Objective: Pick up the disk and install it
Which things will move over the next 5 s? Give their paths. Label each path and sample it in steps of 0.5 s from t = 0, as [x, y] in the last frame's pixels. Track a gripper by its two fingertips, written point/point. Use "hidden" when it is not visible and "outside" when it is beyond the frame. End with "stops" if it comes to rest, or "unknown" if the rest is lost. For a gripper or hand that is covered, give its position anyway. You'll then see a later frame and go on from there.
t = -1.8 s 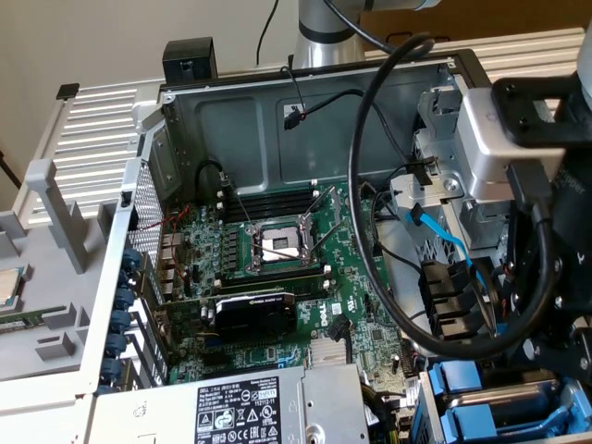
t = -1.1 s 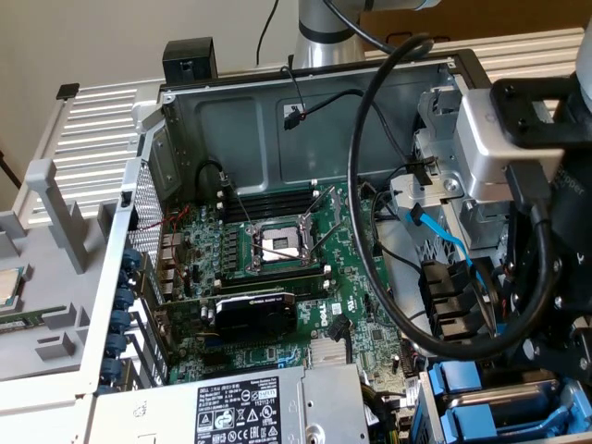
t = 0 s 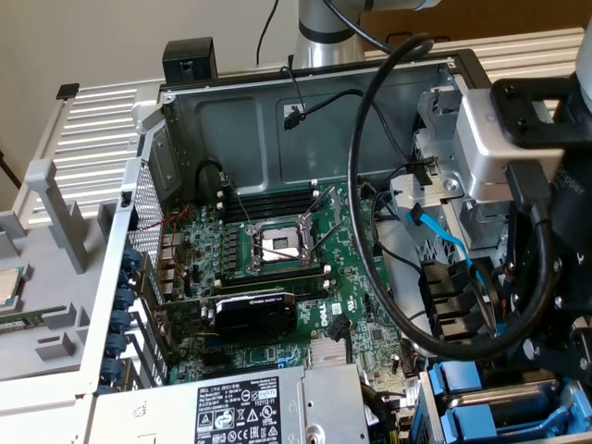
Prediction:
black two-finger gripper: [505, 362]/[512, 366] [506, 363]/[514, 368] [507, 363]/[514, 368] [507, 363]/[514, 367] [508, 358]/[515, 363] [510, 351]/[518, 355] [513, 345]/[520, 349] [514, 339]/[522, 344] [517, 334]/[525, 339] [520, 328]/[528, 334] [524, 323]/[531, 328]

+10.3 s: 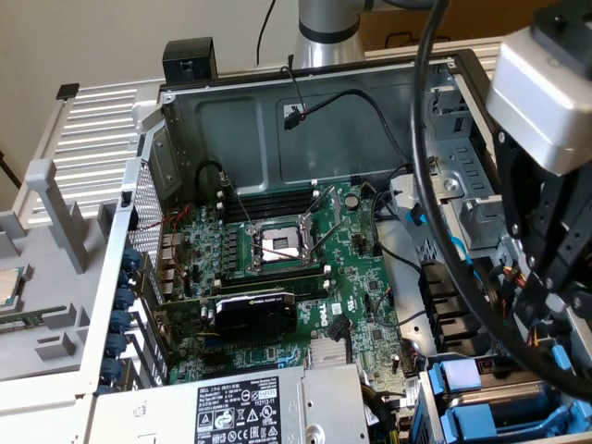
black two-finger gripper: [518, 318]/[527, 325] [518, 319]/[527, 325] [518, 320]/[528, 326] [519, 321]/[529, 327] [520, 322]/[530, 329] [521, 324]/[532, 330] [521, 325]/[533, 331] [522, 326]/[534, 332] stops

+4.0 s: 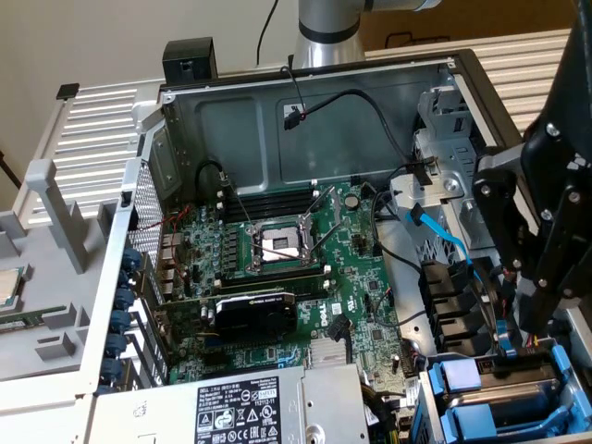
black two-finger gripper: [523, 327]/[536, 333] [523, 328]/[537, 334] [524, 329]/[538, 335] [525, 331]/[539, 335] [525, 332]/[539, 336] [525, 333]/[539, 337] [525, 335]/[539, 338] [523, 338]/[536, 342] [519, 344]/[533, 348] [515, 351]/[529, 355] [512, 356]/[526, 359]

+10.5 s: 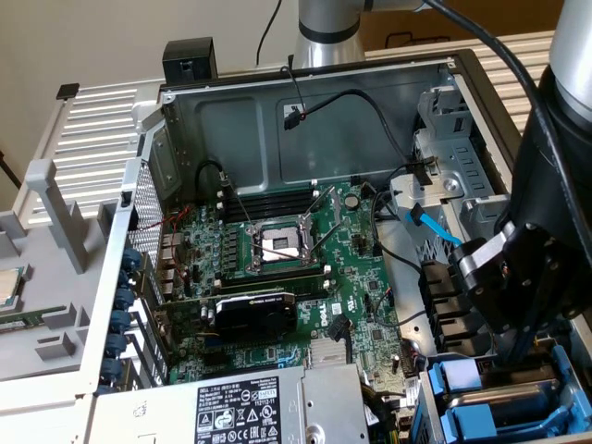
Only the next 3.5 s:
black two-finger gripper: [500, 363]/[513, 366] [505, 350]/[518, 354] [510, 338]/[523, 343] [514, 326]/[528, 331] [520, 317]/[534, 321] [525, 308]/[539, 312] [530, 299]/[545, 303] [534, 293]/[549, 298]

